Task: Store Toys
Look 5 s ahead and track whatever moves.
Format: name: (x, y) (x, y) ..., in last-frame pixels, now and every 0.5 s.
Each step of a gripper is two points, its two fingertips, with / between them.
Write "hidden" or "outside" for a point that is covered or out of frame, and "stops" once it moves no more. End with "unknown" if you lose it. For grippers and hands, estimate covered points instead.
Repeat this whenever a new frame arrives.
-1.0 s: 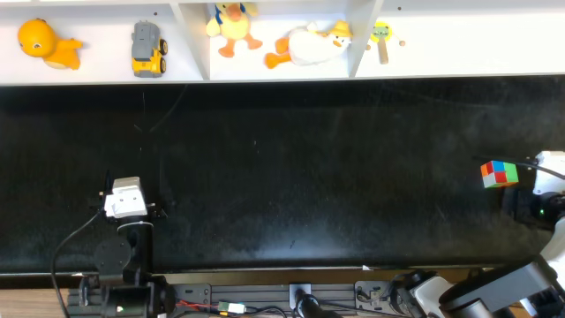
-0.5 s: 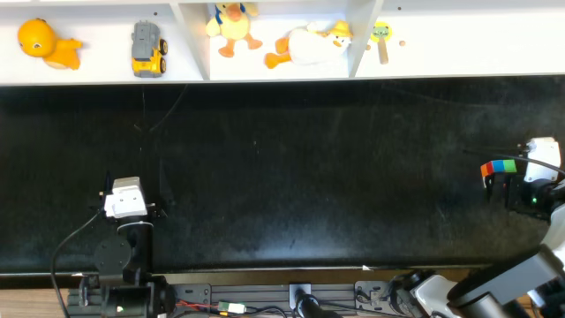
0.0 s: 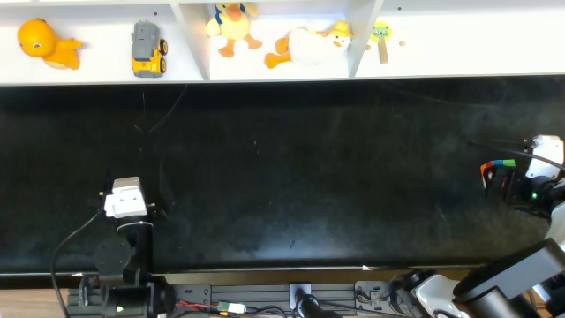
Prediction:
multicolored puzzle cube: (499, 174) (498, 174) (499, 166) (511, 125) (522, 85) (516, 60) (501, 45) (494, 49) stops
robot's right gripper: (486, 175)/(529, 175) (478, 175)/(518, 176) (492, 178)/(512, 178) (494, 158)/(516, 156) (517, 91)/(543, 86) (509, 67)/(533, 62) (495, 52)/(518, 47) (484, 53)/(523, 45) (468, 70)/(514, 61) (424, 101)/(470, 89) (377, 121)/(425, 110)

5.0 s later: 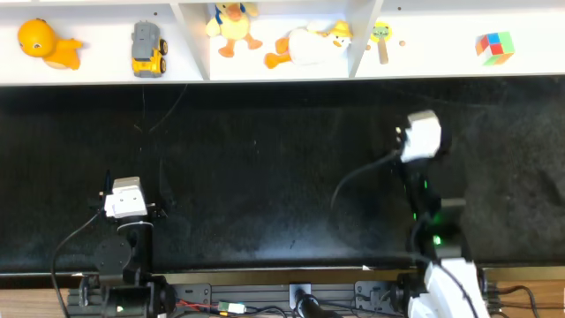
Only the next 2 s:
robot's right gripper: (377, 121)/(425, 110) (380, 153)/(428, 148) (382, 161)/(431, 156) (389, 159)/(438, 156) (389, 159)/(438, 156)

